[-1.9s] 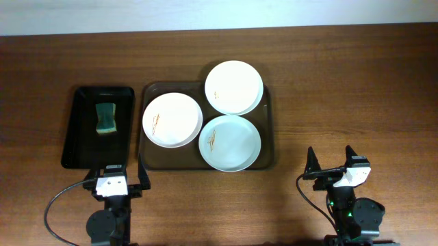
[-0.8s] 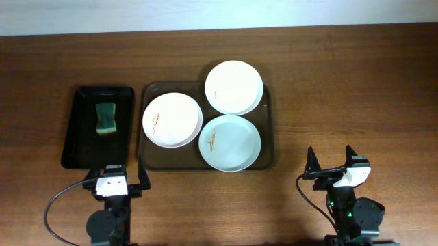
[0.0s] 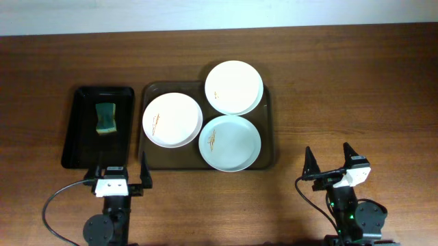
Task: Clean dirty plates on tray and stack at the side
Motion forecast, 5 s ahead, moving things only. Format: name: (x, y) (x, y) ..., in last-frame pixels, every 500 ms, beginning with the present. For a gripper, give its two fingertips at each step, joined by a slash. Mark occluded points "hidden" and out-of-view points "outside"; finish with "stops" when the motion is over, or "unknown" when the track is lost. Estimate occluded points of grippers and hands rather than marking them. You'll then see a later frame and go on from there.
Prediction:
robot's left gripper: (102, 153)/(142, 152) (96, 132)/(137, 132) (85, 85)/(127, 87) (91, 81)/(128, 83) (92, 88)/(128, 87) (82, 90)/(115, 85) (80, 91)/(114, 87) (93, 105)/(118, 102) (95, 118)/(117, 115) (102, 121)/(117, 119) (103, 116)/(116, 113)
robot's right gripper: (309, 147)/(344, 143) (312, 147)/(350, 142) (322, 131)/(362, 127) (312, 82)/(348, 82) (226, 80)/(249, 79) (192, 108)/(206, 107) (192, 114)/(203, 113) (198, 115)/(198, 115) stops

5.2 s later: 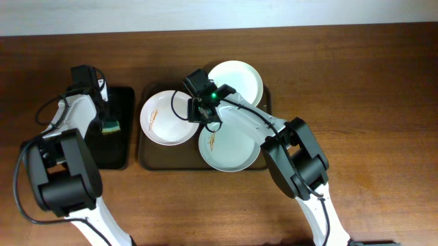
green and yellow sponge: (110, 118) (105, 115) (129, 118) (153, 120) (161, 119) (162, 117) (157, 113) (159, 112) (158, 108) (145, 98) (131, 88)
pale pink plate: (170, 118) (170, 118) (169, 118) (169, 119) (169, 120) (168, 120) (168, 120) (168, 120) (170, 118) (176, 113) (183, 107)
robot's left gripper: (104, 118)/(116, 115) (108, 114)/(109, 114) (153, 107)/(153, 107) (155, 117)/(155, 117) (158, 108)/(158, 108) (162, 98)/(162, 98) (167, 120)/(167, 120) (160, 119)/(160, 119) (160, 117)/(160, 117) (154, 114)/(154, 114) (135, 86)/(135, 86)
robot's right gripper: (198, 115)/(198, 115) (197, 115)/(198, 115) (197, 114)/(197, 114) (196, 116)/(197, 116) (196, 117)/(197, 117) (196, 117)/(197, 117) (196, 117)/(196, 117) (196, 117)/(196, 117) (195, 118)/(195, 118) (195, 118)/(195, 118) (209, 99)/(210, 99)

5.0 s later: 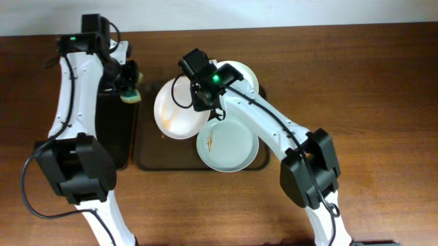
green and yellow sponge: (131, 88) (131, 87) (131, 87) (132, 87) (133, 87) (139, 86) (164, 83) (162, 96) stops
pale pink plate: (183, 107) (185, 100) (188, 98) (239, 107) (311, 112) stops
light blue plate: (227, 143) (227, 143) (227, 143) (227, 143) (227, 143) (227, 143) (227, 143) (227, 143) (227, 143) (207, 136) (188, 129)
robot's left gripper: (135, 86)/(135, 86) (134, 85)/(134, 85) (134, 85)/(134, 85) (134, 85)/(134, 85) (135, 85)/(135, 85) (135, 80)/(135, 80) (166, 79)/(166, 79) (165, 94)/(165, 94) stops
robot's right gripper: (209, 99)/(210, 99) (200, 94)/(200, 94) (202, 93)/(202, 93) (302, 76)/(302, 76) (338, 126)/(342, 129) (269, 109)/(293, 115) (247, 123)/(271, 125) (244, 128)/(266, 130) (255, 145)/(260, 145) (221, 137)/(221, 137) (215, 138)/(223, 140)

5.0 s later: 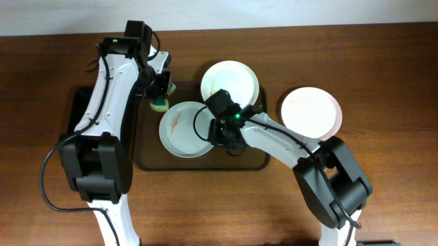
green and yellow sponge: (162, 97) (165, 111) (173, 125) (180, 127) (184, 125) (182, 119) (175, 109) (167, 98) (150, 93) (148, 94) (151, 96)
light blue plate: (189, 129) (185, 131) (184, 133) (184, 131) (184, 130) (184, 132) (185, 135) (186, 138) (205, 131) (230, 110) (229, 97)
robot's left gripper: (165, 95)/(165, 95) (167, 106)/(167, 106) (184, 124)/(184, 124) (167, 114)/(167, 114) (194, 130)/(194, 130) (165, 112)/(165, 112) (188, 126)/(188, 126) (173, 123)/(173, 123) (148, 89)/(148, 89) (149, 89)/(149, 89) (155, 95)/(155, 95)
robot's right gripper: (216, 138)/(223, 140) (215, 137)/(215, 137) (214, 136)/(214, 136) (212, 135)/(212, 135) (213, 135)/(214, 135) (212, 133)/(212, 133) (213, 135)/(213, 135) (212, 137)/(213, 137) (239, 127)/(239, 127) (251, 103)/(251, 103) (242, 93)/(242, 93)

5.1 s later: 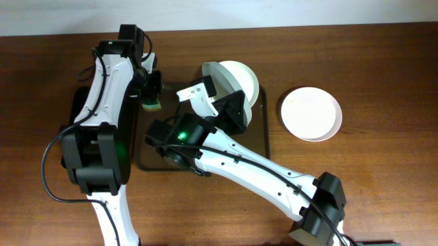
green and yellow sponge: (152, 97) (152, 97) (152, 97) (152, 97) (152, 97) (152, 97) (152, 96) (156, 97) (163, 99) (173, 106) (190, 122)
light blue plate: (227, 94) (278, 92) (314, 101) (311, 111) stops
cream white plate: (229, 88) (229, 88) (229, 88) (229, 88) (230, 90) (227, 107) (226, 118) (218, 117) (204, 116) (196, 115) (196, 115)
robot's left gripper: (155, 95)/(155, 95) (155, 96)/(155, 96) (155, 95)/(155, 95) (155, 95)/(155, 95) (155, 96)/(155, 96) (155, 95)/(155, 95) (155, 96)/(155, 96) (165, 93)/(165, 93) (169, 93)/(169, 93) (170, 98)/(170, 98) (192, 120)/(192, 120)
robot's right gripper: (242, 93)/(242, 93) (302, 88)/(302, 88) (347, 106)/(347, 106) (316, 96)/(336, 105) (247, 96)/(261, 102) (237, 133)/(250, 136) (240, 112)/(254, 111) (251, 117)/(258, 116) (244, 124)/(244, 124) (224, 119)/(224, 119) (223, 118)/(223, 118)

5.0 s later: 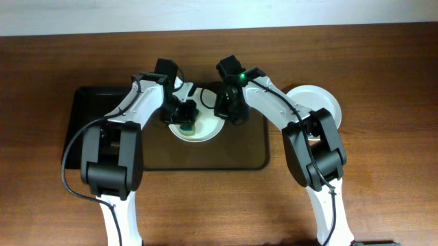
green and yellow sponge: (190, 122) (192, 105) (192, 100) (194, 96) (186, 119) (173, 112) (181, 107) (188, 115) (180, 120) (159, 102) (159, 105)
cream white plate: (196, 115) (196, 111) (196, 110) (196, 108) (194, 117) (193, 115) (193, 115) (193, 115) (198, 113) (221, 103) (233, 94)
robot's left gripper: (192, 120)/(192, 120) (194, 101)/(194, 101) (185, 96)/(185, 96) (194, 88)/(194, 88) (191, 115)/(191, 115) (176, 118)/(176, 118) (175, 104)/(175, 104) (189, 102)/(189, 102) (190, 120)/(190, 120) (163, 102)/(163, 102) (165, 104)/(165, 104)
robot's right gripper: (223, 118)/(223, 118) (223, 118)/(223, 118) (223, 118)/(223, 118) (222, 117)/(223, 117) (221, 118)/(221, 118) (221, 118)/(221, 118) (221, 118)/(221, 118) (221, 118)/(221, 118) (220, 120)/(221, 120) (254, 100)/(254, 100) (250, 96)/(251, 96)

